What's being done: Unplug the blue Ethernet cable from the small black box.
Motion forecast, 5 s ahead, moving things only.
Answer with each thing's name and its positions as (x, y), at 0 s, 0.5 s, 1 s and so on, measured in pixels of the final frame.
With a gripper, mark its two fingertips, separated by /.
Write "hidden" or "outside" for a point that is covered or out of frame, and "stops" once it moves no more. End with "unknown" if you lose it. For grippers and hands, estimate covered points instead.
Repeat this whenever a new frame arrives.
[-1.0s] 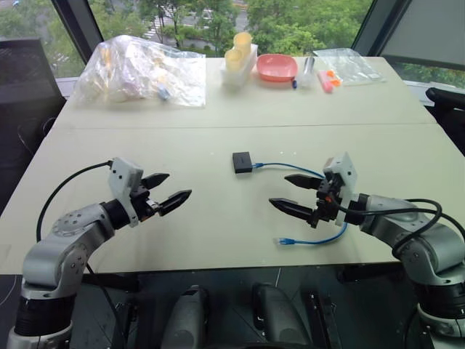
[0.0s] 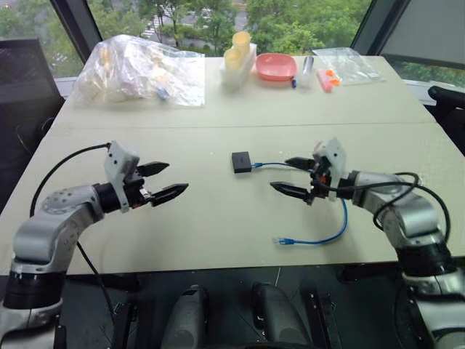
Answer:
small black box: (242, 162) (241, 162) (238, 154) (242, 119) (247, 124) (252, 129) (251, 118) (248, 118) (249, 122) (249, 125) (241, 124)
blue Ethernet cable: (311, 203) (310, 203) (305, 202) (302, 186) (306, 187) (311, 188) (312, 177) (321, 174) (321, 178) (326, 178) (332, 181)
left gripper: (189, 184)/(170, 164) (182, 182)/(170, 158) (185, 171)/(171, 150) (213, 132)/(202, 122) (230, 129)/(222, 124) (248, 127)/(243, 126) (250, 109)/(248, 113) (248, 107)/(247, 111) (249, 111)/(248, 116) (249, 114)/(248, 119) (240, 113)/(239, 118)
right gripper: (270, 183)/(284, 161) (250, 171)/(256, 152) (250, 164)/(252, 159) (256, 131)/(259, 126) (263, 138)/(273, 133) (270, 144)/(287, 139) (272, 141)/(275, 142) (267, 127)/(269, 130) (262, 129)/(266, 128) (265, 126)/(268, 129) (275, 124)/(278, 128)

